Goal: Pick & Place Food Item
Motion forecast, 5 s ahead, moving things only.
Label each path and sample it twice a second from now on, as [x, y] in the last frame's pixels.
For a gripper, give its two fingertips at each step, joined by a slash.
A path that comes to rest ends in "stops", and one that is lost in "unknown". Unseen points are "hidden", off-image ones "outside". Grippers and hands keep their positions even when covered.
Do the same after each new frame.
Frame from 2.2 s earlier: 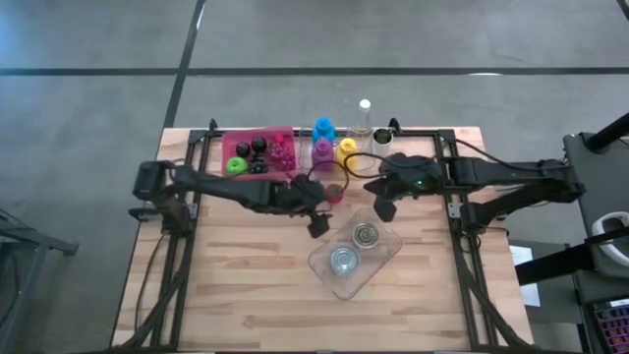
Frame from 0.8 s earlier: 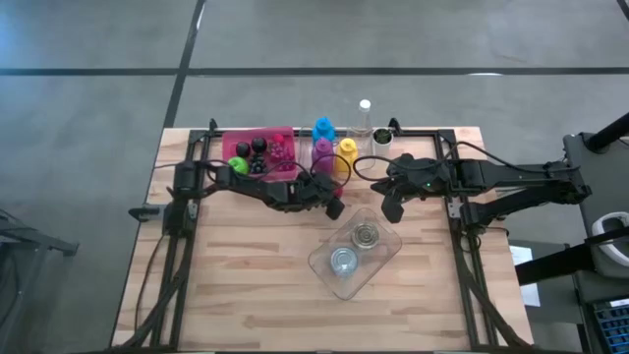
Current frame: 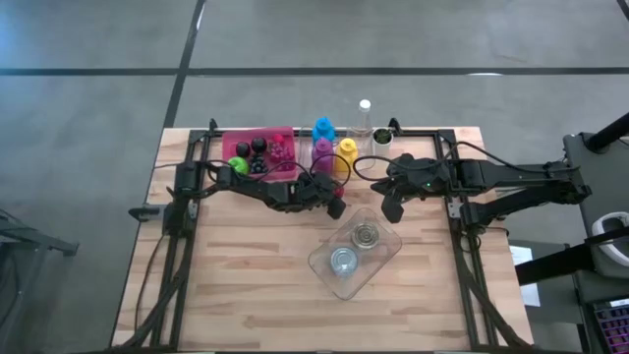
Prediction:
red toy tomato: [335, 193] [335, 193] [337, 190] [316, 185] [282, 168] [275, 160] stops
robot's left gripper: [328, 187]/[340, 196] [329, 187]/[341, 196] [331, 186]/[342, 196] [310, 181]/[321, 193] [274, 151]/[289, 161] [265, 145]/[280, 152] [265, 146]/[283, 153] [265, 144]/[282, 151] [259, 133]/[273, 140] [256, 146]/[260, 151] [248, 165]/[248, 166]
robot's right gripper: [371, 187]/[371, 187] [371, 187]/[371, 187] [371, 187]/[371, 187] [371, 187]/[371, 187] [371, 186]/[371, 186] [371, 185]/[371, 185] [371, 185]/[371, 185] [376, 182]/[376, 181] [393, 173]/[393, 173] [411, 169]/[411, 169] [418, 181]/[418, 181]

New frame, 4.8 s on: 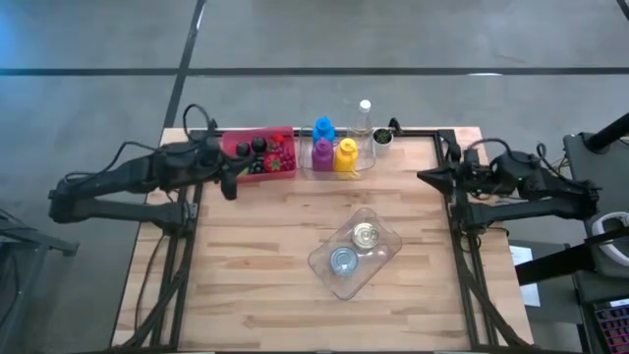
robot's left gripper: [252, 159]/[253, 161] [241, 171]/[241, 171] [232, 178]/[232, 178] [243, 186]/[243, 186] [245, 189]/[245, 189] [248, 193]/[248, 194] stops
robot's right gripper: [415, 175]/[415, 175] [423, 183]/[423, 183] [432, 185]/[432, 185] [422, 191]/[422, 191] [401, 205]/[401, 205] stops

